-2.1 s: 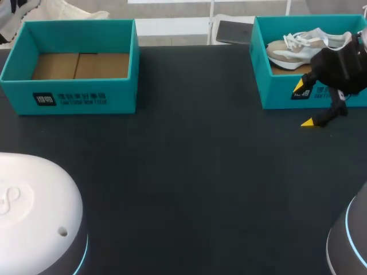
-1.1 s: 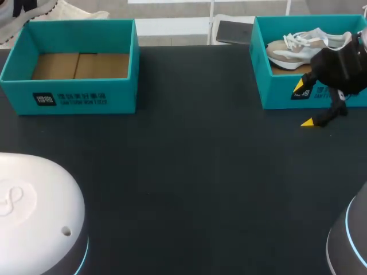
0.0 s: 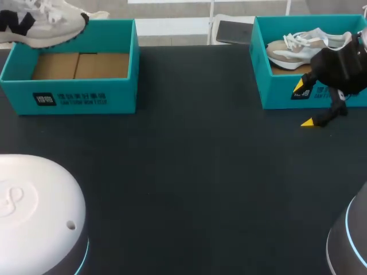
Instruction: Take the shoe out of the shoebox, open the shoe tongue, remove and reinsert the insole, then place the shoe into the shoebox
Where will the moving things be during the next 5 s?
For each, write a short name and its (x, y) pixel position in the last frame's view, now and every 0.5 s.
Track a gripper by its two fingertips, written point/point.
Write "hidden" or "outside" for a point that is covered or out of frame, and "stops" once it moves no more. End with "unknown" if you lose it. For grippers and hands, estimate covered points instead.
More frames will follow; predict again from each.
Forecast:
white sneaker with black logo: (30, 22) (39, 25) (52, 29) (62, 40) (71, 56) (72, 65) (71, 72) (70, 79) stops
robot's left gripper: outside outside (1, 28)/outside (18, 39)/(14, 37) (28, 54)/(23, 53) (26, 67)/(22, 65) (26, 79)/(22, 78) (26, 88)/(22, 87) (30, 92)/(19, 89) (31, 79)/(18, 76) (19, 63)/(2, 62)

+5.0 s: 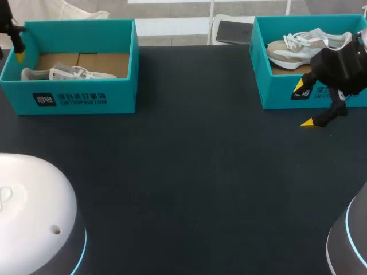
robot's left gripper: (19, 63)/(2, 62) (11, 58)/outside stops
robot's right gripper: (303, 128)/(296, 98) (307, 105)/(309, 76) (308, 69)/(323, 48) (307, 71)/(324, 50) (330, 42)/(356, 31) (337, 26)/(364, 24) (333, 30)/(361, 29) (336, 32)/(363, 33) (338, 40)/(357, 39) (337, 48)/(356, 46) (342, 55)/(351, 54)

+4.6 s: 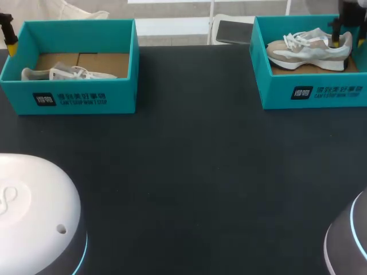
beige and white sneaker: (310, 50) (311, 51) (313, 43) (315, 21) (306, 5) (300, 3) (292, 12) (265, 28) (239, 47) (229, 65) (219, 83)
robot's right gripper: (337, 50)/(355, 48) (344, 55)/(350, 54) (352, 47)/(356, 46) (359, 23)/(363, 22) (359, 2)/(363, 1) (354, 3)/(359, 1) (354, 7)/(359, 5) (320, 26)/(325, 25) (296, 49)/(301, 48) (294, 48)/(299, 46) (283, 73)/(288, 72)

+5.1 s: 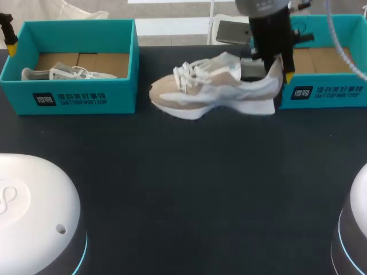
beige and white sneaker: (217, 87) (217, 97) (216, 111) (213, 138) (212, 145) (211, 153) (210, 158) stops
robot's right gripper: (280, 84)/(286, 83) (280, 104)/(285, 103) (274, 114)/(279, 114) (266, 138)/(271, 137) (261, 155)/(265, 155) (257, 164)/(267, 163) (244, 145)/(275, 139) (246, 136)/(275, 121) (241, 136)/(265, 118) (245, 140)/(255, 115) (256, 146)/(251, 119)

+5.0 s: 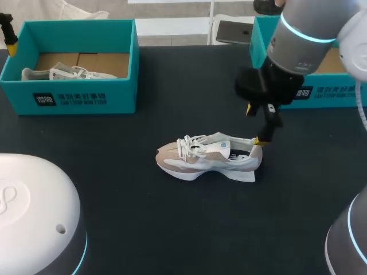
robot's right gripper: (256, 146)/(251, 119) (279, 148)/(268, 121) (299, 155)/(290, 127) (299, 163)/(291, 136) (293, 167)/(287, 141) (291, 165)/(285, 140) (270, 171)/(266, 146) (255, 173)/(252, 148) (243, 175)/(240, 150) (238, 177)/(236, 155) (238, 176)/(236, 155)

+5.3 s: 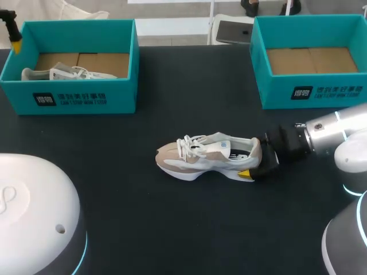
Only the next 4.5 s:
robot's left gripper: (16, 55)/outside (59, 55)/(25, 59) (101, 61)/(69, 72) (107, 63)/(79, 77) (115, 66)/(101, 87) (122, 76)/(126, 98) (145, 99)/(166, 117) (144, 105)/(176, 114) (169, 130)/(203, 127) (184, 139)/(215, 135)

